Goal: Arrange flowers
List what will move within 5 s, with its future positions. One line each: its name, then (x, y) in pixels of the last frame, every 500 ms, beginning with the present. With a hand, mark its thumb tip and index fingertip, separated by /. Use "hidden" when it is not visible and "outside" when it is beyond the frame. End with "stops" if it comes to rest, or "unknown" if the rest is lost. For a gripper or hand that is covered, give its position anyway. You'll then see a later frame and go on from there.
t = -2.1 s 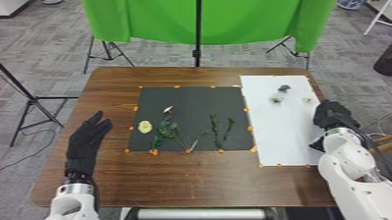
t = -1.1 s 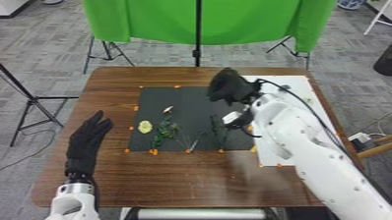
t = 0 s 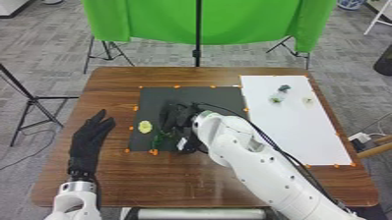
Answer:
pale blue flower: (276, 99) (276, 99) (276, 99) (276, 99) (276, 99) (276, 99) hidden hidden (242, 88) (190, 109) (189, 123)
right robot hand: (165, 130)/(162, 125) (168, 130)/(164, 125) (167, 130)/(161, 125) (169, 124)/(165, 118) (186, 101)/(188, 93) (257, 69)/(262, 59) (268, 96)/(274, 85) (258, 101)/(264, 90) (240, 94)/(245, 85) (190, 116)/(189, 106) (190, 128)/(187, 119)

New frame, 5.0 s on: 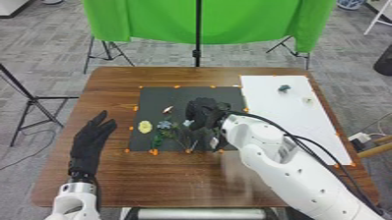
pale blue flower: (189, 123) (190, 127) (191, 130) stops
cream flower: (308, 101) (308, 101) (308, 101) hidden (308, 101) hidden hidden (238, 91) hidden hidden (222, 115)
right robot hand: (190, 128)/(187, 119) (191, 130)/(187, 121) (198, 123)/(194, 114) (227, 81)/(229, 69) (287, 86)/(294, 76) (303, 104)/(306, 96) (288, 98)/(288, 94) (238, 95)/(238, 89) (229, 105)/(230, 98) (220, 114)/(223, 107) (219, 111)/(223, 100)

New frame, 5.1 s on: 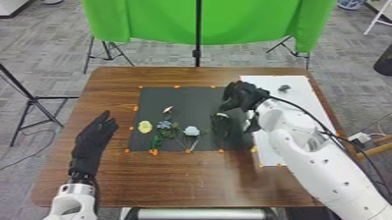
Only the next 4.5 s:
dark teal flower: (284, 89) (284, 89) hidden hidden hidden (232, 126) (235, 120) hidden hidden (235, 128)
left robot hand: (118, 126)/(109, 111) (118, 126)/(109, 111) (118, 126)/(109, 112) (118, 126)/(109, 112) (119, 125)/(110, 111) (120, 126)/(112, 111) (121, 126)/(113, 112) (121, 125)/(113, 111) (122, 122)/(114, 107) (122, 119)/(116, 103)
right robot hand: (219, 109)/(223, 98) (268, 90)/(274, 77) (280, 98)/(281, 91) (269, 97)/(268, 93) (232, 122)/(230, 115) (232, 130)/(232, 123) (235, 125)/(235, 118) (233, 131)/(235, 122) (253, 125)/(255, 114) (273, 119)/(275, 106)

